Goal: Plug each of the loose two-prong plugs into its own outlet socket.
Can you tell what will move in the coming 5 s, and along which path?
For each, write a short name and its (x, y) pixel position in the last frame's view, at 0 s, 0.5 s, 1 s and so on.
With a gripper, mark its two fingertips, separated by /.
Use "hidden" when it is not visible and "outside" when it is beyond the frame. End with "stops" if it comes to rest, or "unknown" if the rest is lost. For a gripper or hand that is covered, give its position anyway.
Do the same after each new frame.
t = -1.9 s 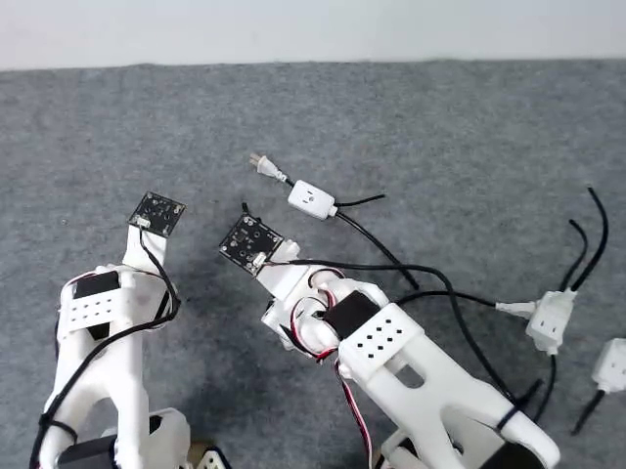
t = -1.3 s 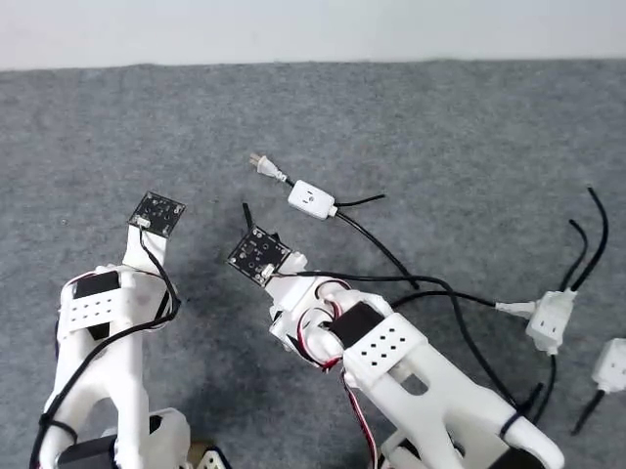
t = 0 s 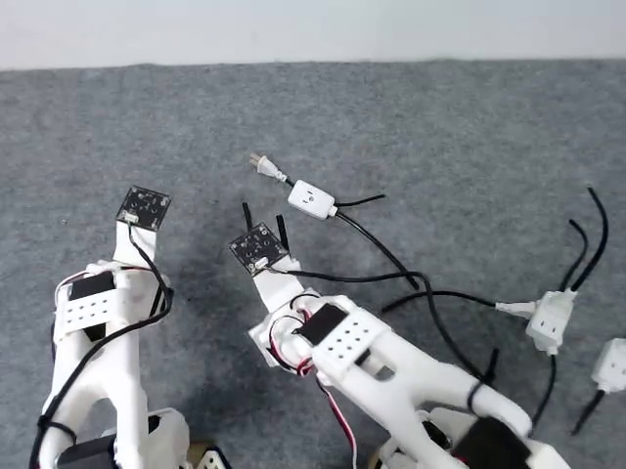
white outlet socket with black cord: (312, 200) (312, 200) (332, 192) (362, 179) (362, 180) (362, 180) (362, 180) (364, 182) (361, 187) hidden hidden
white outlet socket with black cord: (552, 317) (552, 317) (552, 317) hidden hidden (579, 327) stops
right gripper: (245, 203)/(279, 215) (244, 203)/(265, 177) (372, 204)/(422, 180) (512, 239)/(547, 243) (511, 249)/(541, 256) (443, 200)/(476, 201) (380, 191)/(406, 170) (358, 198)/(375, 165) (355, 202)/(369, 172) (350, 168)/(369, 145) (326, 184)/(352, 166)

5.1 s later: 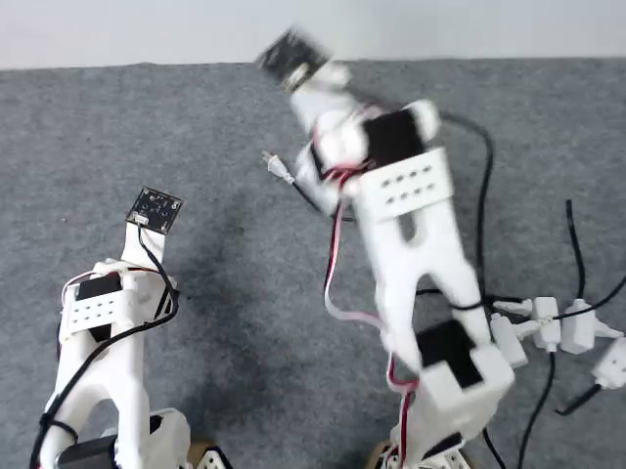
white outlet socket with black cord: hidden hidden hidden hidden hidden (267, 271) (262, 269) (256, 270) (252, 272) stops
left gripper: (145, 284)/(178, 294) (152, 290)/(184, 301) (166, 313)/(215, 327) (216, 289)/(278, 292) (246, 272)/(307, 260) (247, 273)/(300, 255) (243, 273)/(291, 255) (236, 275)/(274, 259) (233, 275)/(272, 258) (234, 270)/(289, 247) (230, 270)/(280, 245)
right gripper: (320, 191)/(347, 174) (305, 248)/(335, 240) (276, 263)/(310, 252) (324, 267)/(354, 259) (363, 266)/(390, 261) stops

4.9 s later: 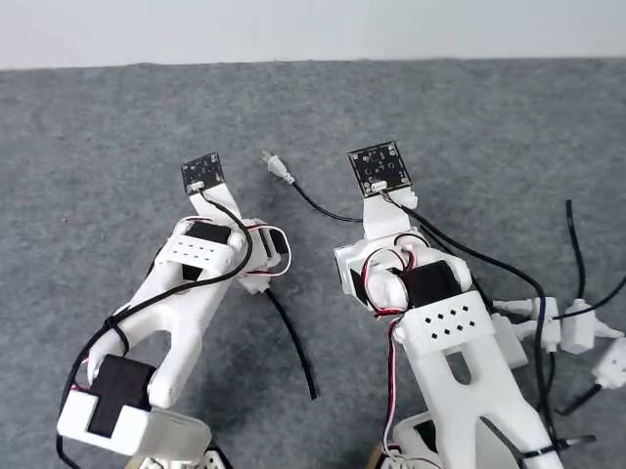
white outlet socket with black cord: (250, 271) (246, 269) (245, 268) (243, 268) (241, 269) (238, 270) (216, 276) hidden hidden hidden (226, 273)
left gripper: (231, 270)/(284, 243) (226, 270)/(267, 250) (224, 271)/(260, 251) (223, 271)/(259, 253) (221, 272)/(257, 256) (219, 272)/(255, 259) (199, 280)/(233, 269) (191, 277)/(234, 268) (196, 268)/(253, 259) (202, 263)/(269, 253) (211, 266)/(280, 253)

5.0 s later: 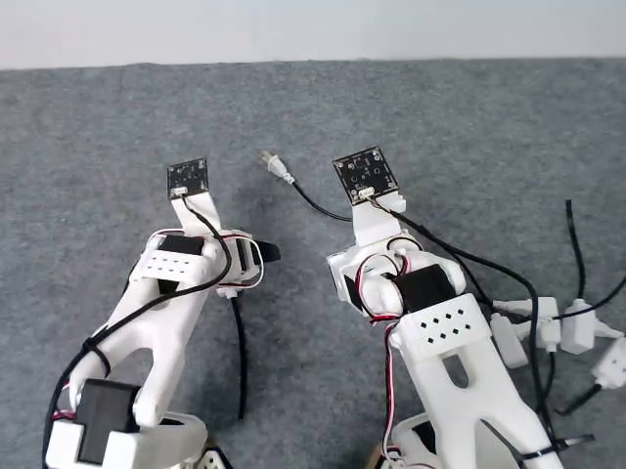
left gripper: (211, 266)/(280, 253) (208, 265)/(274, 249) (205, 265)/(271, 247) (214, 265)/(283, 252) (204, 270)/(250, 257) (202, 272)/(238, 262) (202, 273)/(242, 261) (205, 274)/(253, 261) (204, 278)/(248, 266) (204, 281)/(244, 271) (203, 280)/(241, 269)

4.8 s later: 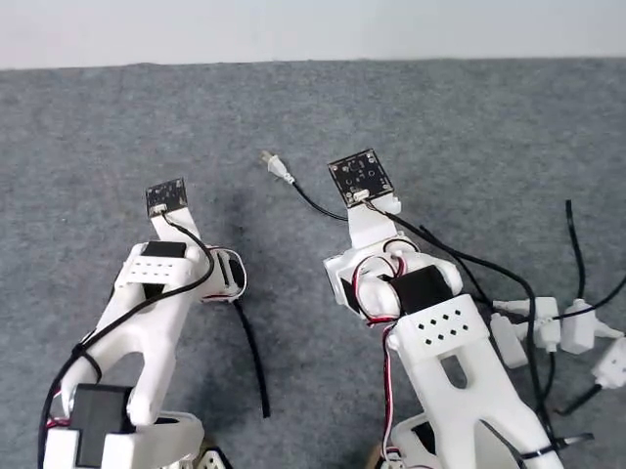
white outlet socket with black cord: (221, 279) (222, 279) (222, 278) (222, 278) (221, 279) (219, 282) (217, 284) (193, 292) (183, 296) (168, 303) (167, 305)
left gripper: (203, 283)/(241, 274) (203, 275)/(243, 261) (203, 271)/(246, 256) (203, 271)/(249, 255) (202, 273)/(247, 258) (200, 277)/(241, 264) (199, 281)/(236, 270) (175, 290)/(211, 278) (165, 298)/(204, 288) (150, 302)/(189, 291) (148, 302)/(186, 293)

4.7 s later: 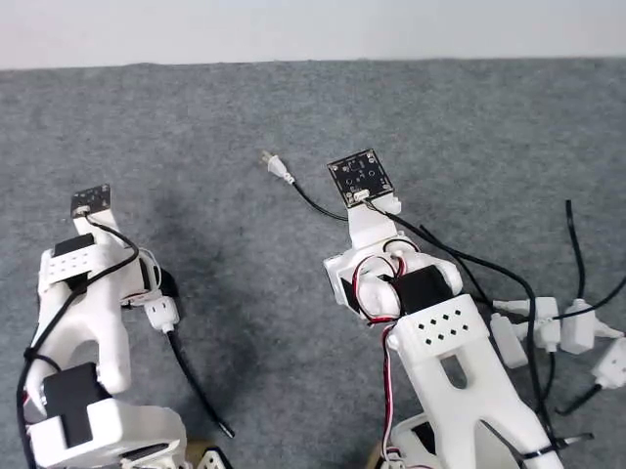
white outlet socket with black cord: (159, 308) (172, 303) (186, 298) (206, 290) (222, 283) stops
white two-prong plug with black cord: (279, 168) (280, 167) (280, 166) (281, 166) (281, 166) (281, 166) (281, 166) (281, 165) (281, 162) (285, 163) (328, 222)
left gripper: (140, 302)/(177, 290) (154, 302)/(192, 295) (168, 302)/(207, 301) (189, 296)/(231, 297) (196, 291)/(244, 290) (178, 293)/(233, 290) (160, 296)/(222, 290) (149, 296)/(213, 288) (147, 294)/(209, 284) stops
right gripper: (354, 272)/(381, 262) (354, 272)/(381, 262) (354, 272)/(381, 262) (354, 272)/(381, 262) (354, 269)/(381, 259) (353, 264)/(380, 251) (353, 258)/(378, 243) (353, 249)/(378, 231) (357, 234)/(381, 214) (361, 230)/(376, 217) (370, 242)/(379, 235)

